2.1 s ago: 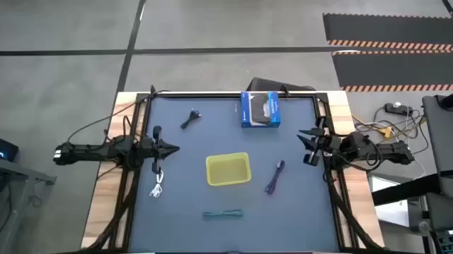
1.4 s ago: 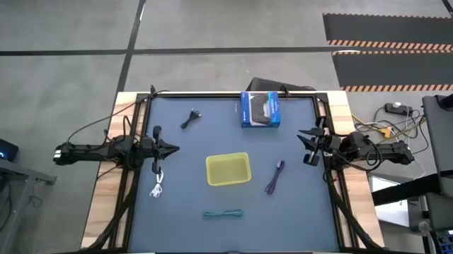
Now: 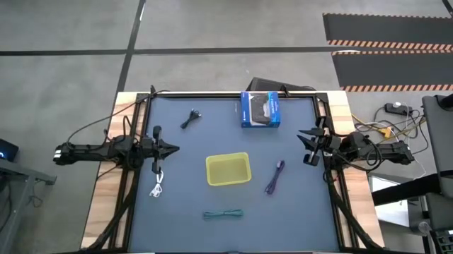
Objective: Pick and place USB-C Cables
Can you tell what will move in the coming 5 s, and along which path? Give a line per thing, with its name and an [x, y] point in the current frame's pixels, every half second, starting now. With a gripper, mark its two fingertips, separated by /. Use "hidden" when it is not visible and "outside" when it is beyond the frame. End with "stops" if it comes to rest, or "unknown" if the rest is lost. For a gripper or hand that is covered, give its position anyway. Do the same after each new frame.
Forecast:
robot's left gripper: [180, 150]/[180, 150] [180, 150]/[180, 150] [180, 150]/[180, 150] [179, 147]/[179, 147] [174, 141]/[174, 141] [168, 137]/[168, 137] [179, 131]/[179, 131] [195, 142]/[195, 142] [169, 172]/[169, 172] [162, 182]/[163, 183] [154, 178]/[161, 181]

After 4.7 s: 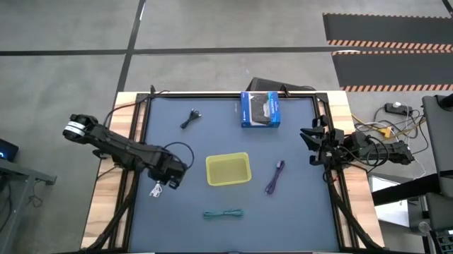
white coiled USB-C cable: [157, 183] [157, 183] [157, 183] [162, 182] [181, 179] [212, 174] [236, 163] [233, 162] [230, 163] stops
robot's left gripper: [160, 180]/[162, 181] [156, 179]/[162, 182] [158, 180]/[161, 181] [162, 181]/[163, 181] [184, 182]/[185, 182] [216, 175]/[216, 176] [237, 163]/[237, 164] [236, 163]/[236, 163] [231, 165]/[231, 165] stops

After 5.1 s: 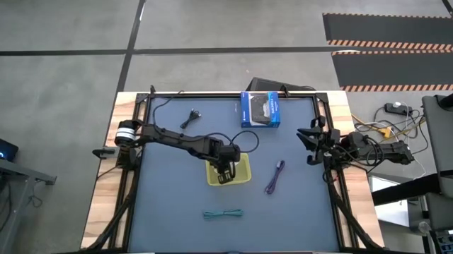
robot's left gripper: [227, 166]/[228, 167] [227, 165]/[228, 166] [228, 165]/[229, 167] [228, 165]/[229, 167] [228, 164]/[229, 166] [228, 163]/[229, 165] [228, 162]/[229, 167] [228, 161]/[231, 168] [230, 157]/[233, 165] [231, 151]/[232, 160] [223, 135]/[225, 143]

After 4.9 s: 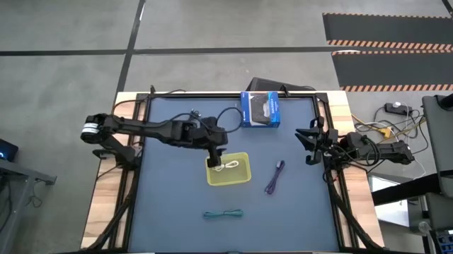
black coiled USB-C cable: [190, 119] hidden [190, 119] [190, 119] [190, 119] [191, 119] [197, 120] [210, 124] [222, 128] [230, 136] [233, 139]
robot's left gripper: [224, 138]/[226, 147] [211, 120]/[215, 128] [187, 115]/[192, 119] [187, 114]/[191, 117] [188, 114]/[195, 119] [185, 120]/[190, 123] [188, 122]/[189, 123] [203, 121]/[203, 121] [219, 134]/[219, 135] [229, 143]/[229, 144] [232, 146]/[232, 146]
robot's right gripper: [294, 134]/[295, 132] [294, 134]/[295, 132] [294, 134]/[295, 131] [294, 134]/[295, 131] [294, 134]/[295, 131] [294, 134]/[295, 131] [293, 135]/[293, 132] [291, 139]/[291, 137] [289, 139]/[289, 136] [283, 140]/[283, 137] [269, 140]/[269, 138]

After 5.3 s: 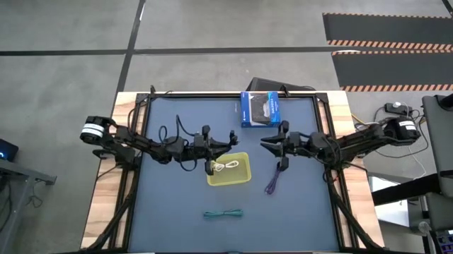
black coiled USB-C cable: [233, 139] [233, 143] [233, 153] [233, 154] [233, 154] [233, 154] [233, 155] [232, 155] [233, 157] [237, 160] hidden
robot's left gripper: [231, 146]/[232, 147] [232, 150]/[232, 151] [231, 160]/[231, 160] [231, 160]/[231, 160] [231, 159]/[231, 160] [231, 158]/[231, 159] [231, 158]/[231, 161] [230, 156]/[229, 167] [219, 154]/[218, 165] [209, 141]/[209, 152] [208, 140]/[208, 152]
robot's right gripper: [260, 143]/[260, 140] [248, 152]/[248, 149] [239, 155]/[238, 150] [232, 160]/[230, 149] [231, 160]/[229, 149] [229, 157]/[229, 153] [229, 156]/[229, 155] [231, 155]/[230, 154] [232, 157]/[232, 155] [242, 163]/[241, 162] [240, 167]/[240, 166]

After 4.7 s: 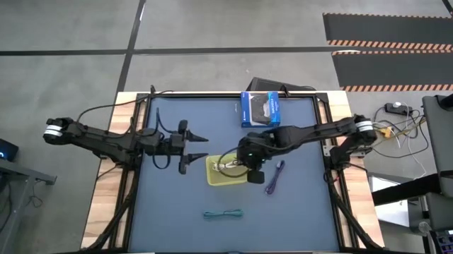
robot's left gripper: [208, 140]/[208, 152] [208, 140]/[208, 152] [208, 140]/[208, 152] [207, 141]/[208, 153] [206, 139]/[206, 150] [192, 130]/[193, 141] stops
robot's right gripper: [242, 165]/[242, 164] [237, 168]/[237, 167] [231, 170]/[231, 168] [229, 170]/[229, 169] [227, 171]/[226, 170] [224, 172]/[224, 170] stops

